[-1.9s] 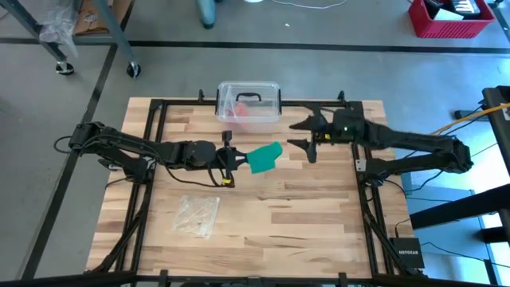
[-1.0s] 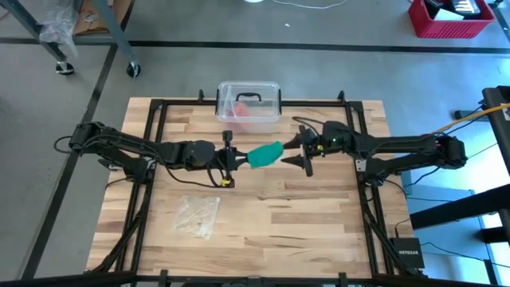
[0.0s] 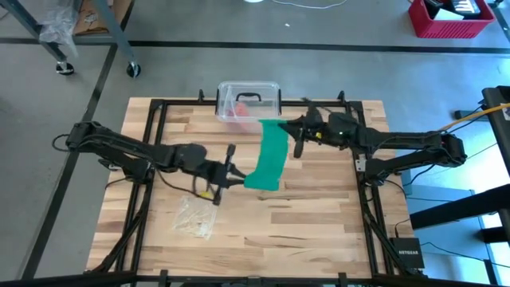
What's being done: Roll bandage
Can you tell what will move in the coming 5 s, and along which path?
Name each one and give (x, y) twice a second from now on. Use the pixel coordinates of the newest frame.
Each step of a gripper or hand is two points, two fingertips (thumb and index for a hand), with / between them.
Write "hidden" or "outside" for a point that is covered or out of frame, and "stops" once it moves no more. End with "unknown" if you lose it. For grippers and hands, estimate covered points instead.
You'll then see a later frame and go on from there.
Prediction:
green bandage: (270, 156) (271, 160) (267, 163) (261, 170) (257, 162) (256, 163) (255, 165) (253, 167) (253, 164) (253, 153) (255, 139)
robot's left gripper: (253, 181)/(252, 181) (243, 175)/(243, 176) (244, 173)/(244, 173) (244, 156)/(244, 157) (244, 157)/(244, 157) (244, 157)/(244, 157) (237, 166)/(237, 167) (236, 142)/(236, 142) (238, 139)/(238, 139) (247, 150)/(247, 151) (250, 164)/(250, 165)
robot's right gripper: (278, 125)/(279, 124) (289, 146)/(292, 133) (288, 151)/(291, 137) (274, 173)/(274, 156) (261, 176)/(262, 160) (256, 170)/(257, 161) (256, 171)/(256, 170) (256, 194)/(256, 194) (255, 205)/(255, 205) (249, 164)/(249, 163) (249, 103)/(249, 103)

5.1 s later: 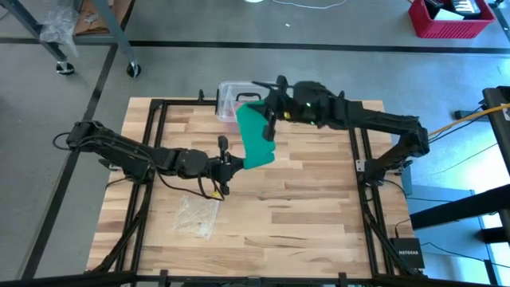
green bandage: (256, 136) (254, 142) (254, 141) (254, 141) (253, 140) (254, 139) (256, 136) (254, 144) (252, 159) (254, 164) (258, 158)
robot's left gripper: (250, 165)/(250, 166) (249, 168)/(249, 169) (248, 164)/(248, 165) (248, 164)/(248, 165) (248, 164)/(248, 165) (245, 159)/(245, 160) (245, 162)/(245, 163) (242, 161)/(242, 161) (243, 167)/(243, 168) (243, 165)/(243, 166) (246, 155)/(246, 155)
robot's right gripper: (249, 102)/(249, 102) (241, 123)/(243, 115) (244, 128)/(248, 114) (244, 126)/(249, 113) (244, 128)/(248, 114) (243, 123)/(247, 108) (257, 114)/(261, 99) (267, 140)/(268, 126) (268, 127)/(271, 112) (287, 148)/(287, 133) (279, 154)/(279, 139)

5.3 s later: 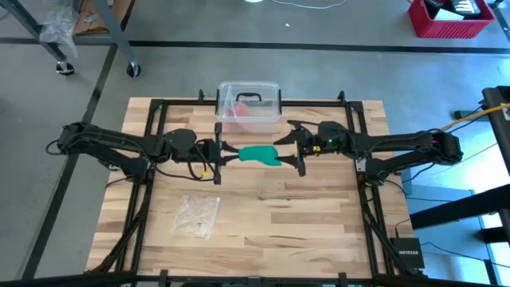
robot's left gripper: (247, 154)/(247, 155) (247, 154)/(247, 154) (239, 173)/(239, 174) (241, 148)/(242, 149) (242, 146)/(242, 147) (242, 150)/(242, 151) stops
robot's right gripper: (274, 159)/(274, 145) (268, 147)/(268, 146) (266, 149)/(267, 149) (266, 152)/(266, 152) (265, 156)/(266, 149) (264, 160)/(265, 146) (270, 160)/(271, 145) (267, 165)/(268, 151) (266, 167)/(266, 154) (252, 165)/(253, 152) (254, 163)/(254, 160)

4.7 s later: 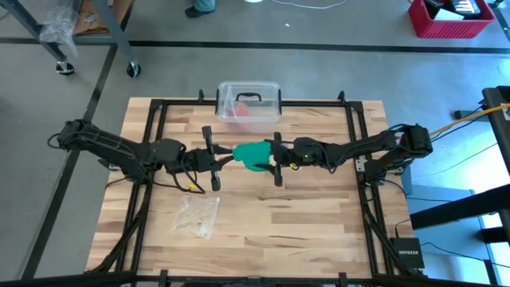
green bandage: (253, 155) (251, 153) (248, 153) (252, 164) (252, 144) (252, 140) stops
robot's left gripper: (242, 153)/(242, 154) (240, 150)/(240, 150) (231, 136)/(231, 137) (240, 148)/(240, 148) (246, 161)/(246, 162) (246, 158)/(246, 159) stops
robot's right gripper: (254, 165)/(254, 156) (254, 165)/(254, 164) (253, 185)/(253, 184) (251, 190)/(251, 190) (248, 121)/(248, 121) (244, 117)/(245, 116) (247, 125)/(251, 113) (246, 131)/(250, 119) (248, 127)/(253, 115) (247, 131)/(250, 118) (244, 126)/(248, 114)

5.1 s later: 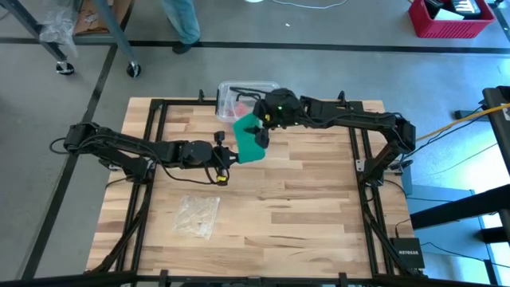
green bandage: (249, 139) (250, 140) (250, 142) (248, 144) (246, 150) (249, 172) (250, 170) (253, 157) stops
robot's left gripper: (243, 158)/(243, 159) (243, 158)/(243, 159) (243, 158)/(243, 158) (241, 161)/(241, 162) (239, 168)/(239, 169) (238, 172)/(238, 173) (236, 168)/(236, 169) (241, 156)/(241, 157) stops
robot's right gripper: (244, 130)/(248, 118) (245, 131)/(249, 119) (244, 129)/(250, 118) (244, 137)/(249, 126) (242, 138)/(246, 127) (249, 138)/(252, 126) (276, 153)/(277, 140) (274, 165)/(275, 152) (269, 159)/(270, 145) (268, 157)/(269, 145) (265, 156)/(265, 147)

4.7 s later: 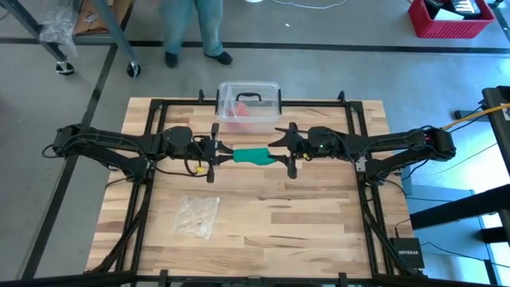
hand on the left: outside (201, 22)/(195, 24) (251, 21)/(245, 22) (300, 20)/(294, 20) (339, 26)/(334, 24) (370, 39)/(364, 39) (393, 26)/(387, 25) (402, 18)/(392, 19) (410, 10)/(397, 13) (402, 6)/(390, 8) (399, 16)/(390, 15)
robot's left gripper: (241, 155)/(241, 156) (241, 155)/(241, 156) (233, 181)/(233, 182) (231, 179)/(231, 180) (239, 151)/(239, 152) (239, 151)/(239, 152) (239, 151)/(239, 152) (230, 152)/(230, 153) (232, 135)/(232, 135) (238, 135)/(238, 136) (249, 149)/(249, 149)
robot's right gripper: (267, 156)/(268, 146) (261, 152)/(262, 147) (262, 146)/(262, 145) (261, 147)/(261, 147) (258, 153)/(258, 151) (261, 157)/(263, 143) (260, 150)/(261, 147) (261, 155)/(261, 155) (262, 172)/(262, 171) (263, 193)/(263, 193) (256, 164)/(256, 164)

